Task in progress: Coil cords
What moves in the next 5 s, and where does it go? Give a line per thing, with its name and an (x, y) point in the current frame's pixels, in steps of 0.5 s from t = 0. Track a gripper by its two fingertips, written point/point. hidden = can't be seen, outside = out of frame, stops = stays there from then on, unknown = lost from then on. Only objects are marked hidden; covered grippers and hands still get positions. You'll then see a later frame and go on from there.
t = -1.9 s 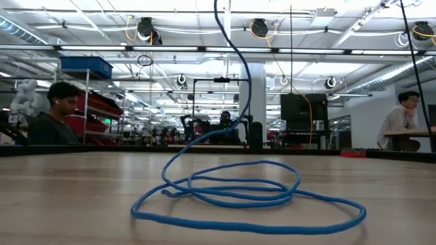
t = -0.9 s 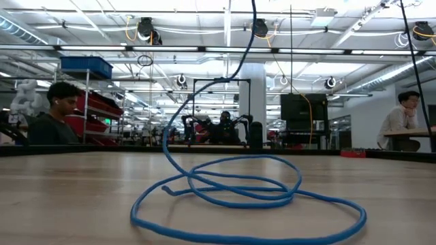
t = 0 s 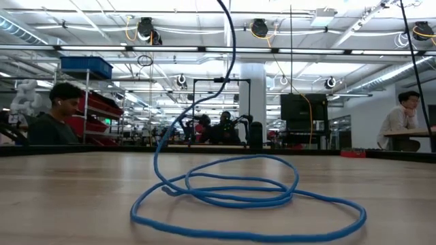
blue cord: (232, 182) (236, 181) (242, 182) (244, 182) stops

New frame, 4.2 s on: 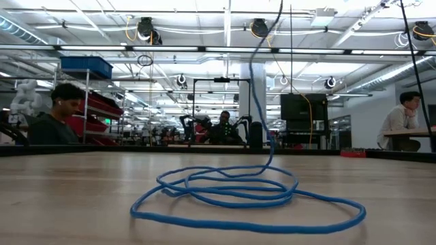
blue cord: (245, 182) (246, 181) (247, 181) (247, 181) (244, 182) (235, 185) (220, 175) (214, 170) stops

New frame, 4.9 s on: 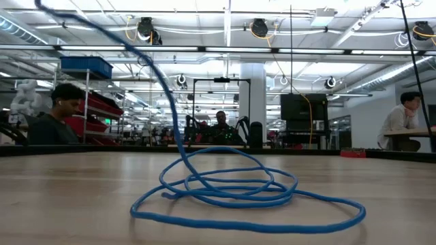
blue cord: (215, 171) (213, 170) (211, 169) (212, 170) (211, 169) (211, 169) (217, 171) (237, 182) (234, 182) (232, 182) (229, 182)

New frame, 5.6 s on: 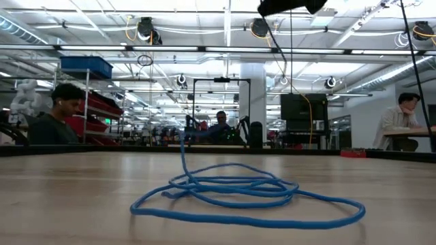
blue cord: (238, 187) (231, 183) (230, 182) (230, 182) (230, 182) (231, 182) (230, 182) (229, 182) (228, 182) (232, 182) (235, 184)
right gripper: (262, 15)/(259, 9) (270, 10)/(269, 4) outside outside outside outside outside outside outside outside (246, 33)/(242, 26)

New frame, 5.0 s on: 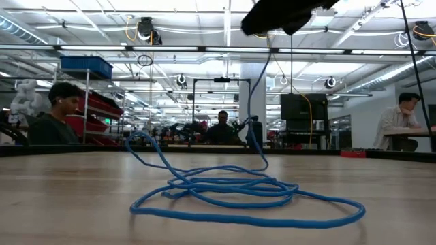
blue cord: (235, 184) (226, 182) (228, 181) (229, 181) (228, 180) (227, 180) (232, 182) (238, 182) stops

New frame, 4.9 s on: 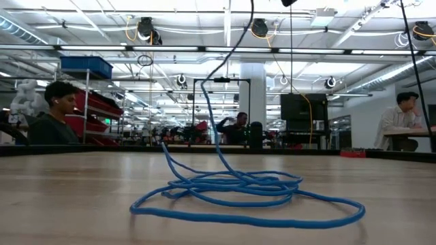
blue cord: (236, 181) (241, 181) (235, 180) (223, 178) (222, 178) (224, 178) (230, 180) (226, 179) (224, 180) (229, 182) (232, 188)
right gripper: outside outside (289, 1)/(286, 0) outside outside outside outside outside outside outside (249, 10)/(245, 3)

